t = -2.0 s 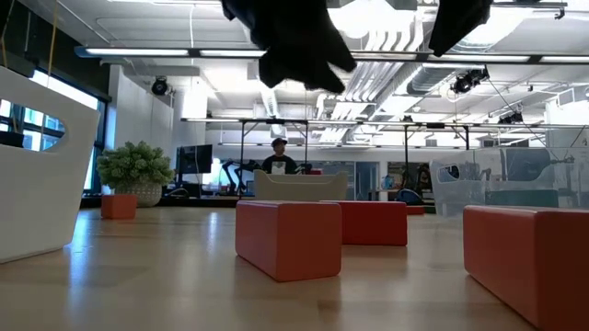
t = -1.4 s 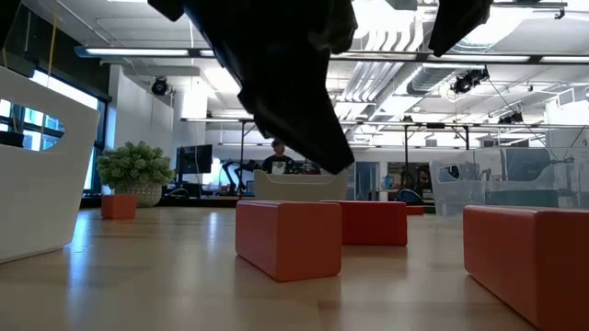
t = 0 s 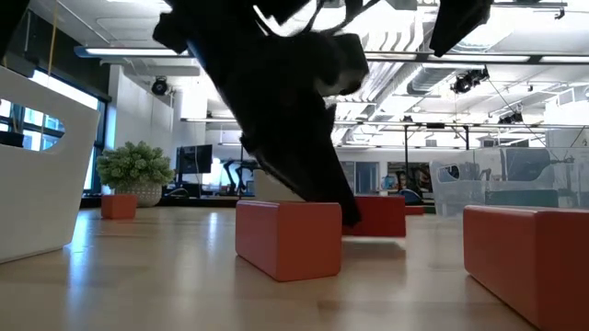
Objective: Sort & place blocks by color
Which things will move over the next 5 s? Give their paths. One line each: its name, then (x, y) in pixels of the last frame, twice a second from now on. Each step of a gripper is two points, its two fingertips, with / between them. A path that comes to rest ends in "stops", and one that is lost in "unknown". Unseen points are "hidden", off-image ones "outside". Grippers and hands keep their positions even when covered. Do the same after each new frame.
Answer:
red rectangular block: (363, 216) (321, 95) (201, 37) (57, 22) hidden hidden hidden hidden hidden hidden hidden
robot's left gripper: (345, 220)/(350, 222) (318, 104)/(322, 99) (201, 64)/(199, 56) (37, 45)/(16, 29) outside outside outside outside outside outside outside
robot's right gripper: (432, 50)/(436, 57) (432, 49)/(436, 56) (428, 54)/(432, 60) (423, 55)/(426, 63) (423, 39)/(423, 54) outside/(422, 25) outside outside (509, 29)/(414, 57) (574, 123)/(447, 126) outside/(462, 204)

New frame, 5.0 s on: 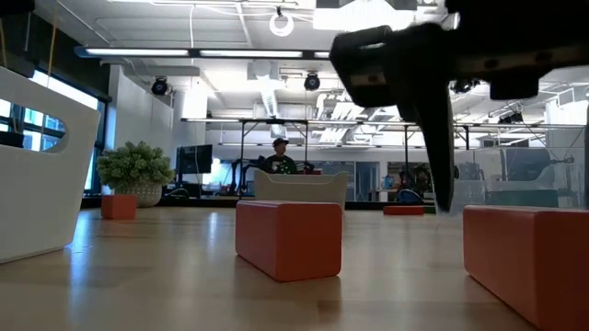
orange rectangular block: (534, 263) (530, 263) (449, 223) (329, 88) (270, 91) (254, 80) (248, 73) (243, 66) (238, 59) (238, 58) (245, 62)
robot's left gripper: outside outside outside outside (177, 19)/outside (203, 58)/(211, 29) (211, 73)/(226, 49) (228, 65)/(241, 40) (227, 70)/(241, 47) (236, 62)/(242, 52) (240, 64)/(245, 55)
robot's right gripper: outside/(462, 204) (573, 253)/(483, 241) (519, 213)/(461, 209) (376, 100)/(351, 100) (302, 101)/(294, 98) (280, 87)/(275, 83) (264, 76)/(261, 72) (255, 73)/(254, 70) (254, 67)/(254, 64) (253, 68)/(253, 64) (265, 74)/(265, 64)

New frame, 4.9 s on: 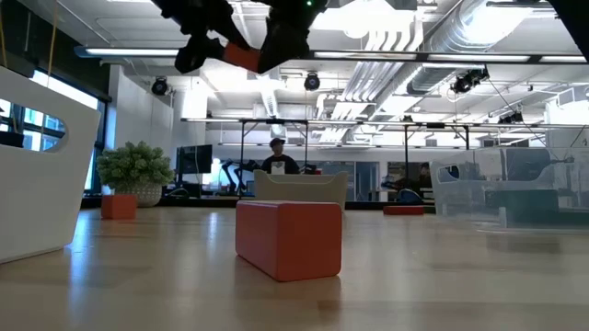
orange rectangular block: (243, 58) (255, 80) (266, 117) (272, 144) (275, 157) (276, 164) (278, 172) hidden hidden hidden hidden
robot's left gripper: (239, 62)/(245, 52) (252, 83)/(257, 77) (262, 116)/(267, 112) (268, 144)/(273, 141) (269, 158)/(275, 155) (271, 170)/(277, 167) (271, 170)/(277, 168) (269, 170)/(279, 166) (279, 118)/(288, 113) (259, 60)/(267, 51) (217, 48)/(225, 37)
robot's right gripper: (259, 72)/(258, 64) (283, 75)/(284, 62) (295, 75)/(301, 62) (295, 77)/(305, 68) (281, 68)/(296, 63) (273, 60)/(290, 59) (293, 75)/(311, 74) (299, 84)/(317, 84) (305, 101)/(322, 107) (303, 102)/(318, 112) (301, 136)/(314, 145)

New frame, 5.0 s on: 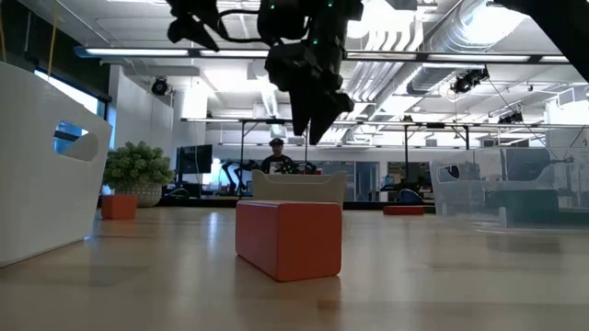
green rectangular block: hidden hidden hidden hidden (318, 182) (319, 139) (352, 123) (392, 116) (440, 110) (476, 122) (500, 148)
robot's left gripper: (217, 48)/(225, 37) (194, 76)/(204, 70) (182, 97)/(192, 93) (182, 97)/(192, 93) (184, 97)/(192, 93) (194, 94)/(201, 90) (195, 93)/(202, 90) (196, 93)/(204, 89) (199, 91)/(209, 87) (198, 92)/(210, 86) (201, 90)/(216, 81)
robot's right gripper: (301, 136)/(314, 145) (306, 179)/(318, 184) (310, 215)/(322, 215) (330, 216)/(332, 216) (331, 197)/(332, 197) (326, 144)/(328, 143) (353, 124)/(354, 124) (394, 121)/(395, 120) (447, 113)/(450, 113) (483, 127)/(485, 129) (519, 161)/(519, 162)

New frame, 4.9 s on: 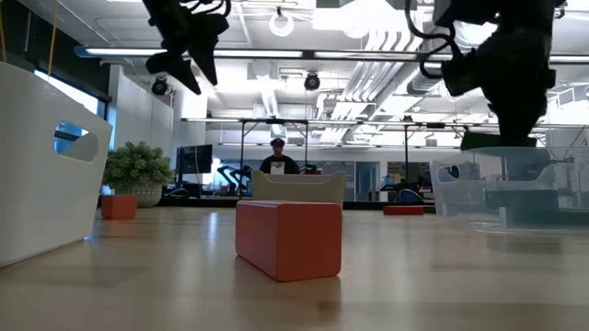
green rectangular block: (499, 144) (505, 165) (512, 185) (517, 207) (517, 218) stops
small orange block: (119, 207) (119, 207) (119, 207) (119, 207) (119, 207) (119, 207) (118, 207) (119, 207) (147, 197) (219, 149) (256, 104)
robot's left gripper: (199, 91)/(213, 83) (208, 82)/(223, 70) (184, 79)/(200, 67) (169, 85)/(186, 75) (115, 140)/(133, 140) (108, 177)/(129, 179) (109, 195)/(130, 196) (103, 208)/(122, 209) (142, 205)/(151, 203) (225, 148)/(232, 144) (254, 102)/(259, 98)
robot's right gripper: (509, 152)/(509, 153) (550, 184)/(550, 185) (551, 184)/(551, 186) (525, 166)/(525, 171) (525, 159)/(525, 165) (525, 159)/(525, 165) (524, 159)/(524, 165) (521, 160)/(521, 165) (514, 159)/(515, 165) (474, 146)/(480, 156) (410, 118)/(421, 133)

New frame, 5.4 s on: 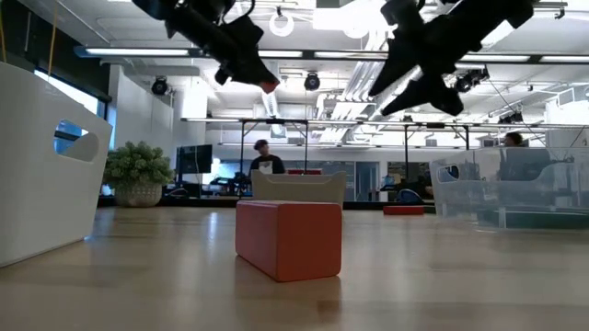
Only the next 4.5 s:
small orange block: (269, 85) (292, 128) (297, 167) hidden hidden hidden hidden hidden hidden hidden
robot's left gripper: (266, 82)/(270, 79) (291, 124)/(296, 122) (295, 169)/(299, 168) (296, 173)/(302, 172) (296, 173)/(303, 172) (303, 148)/(311, 145) (314, 115)/(323, 107) (310, 108)/(319, 94) (315, 97)/(326, 79) (319, 92)/(331, 70)
robot's right gripper: (370, 98)/(382, 114) (359, 94)/(371, 109) (360, 95)/(371, 110) (360, 95)/(371, 110) (366, 95)/(378, 112) (407, 79)/(414, 103) (560, 79)/(547, 111) outside outside outside

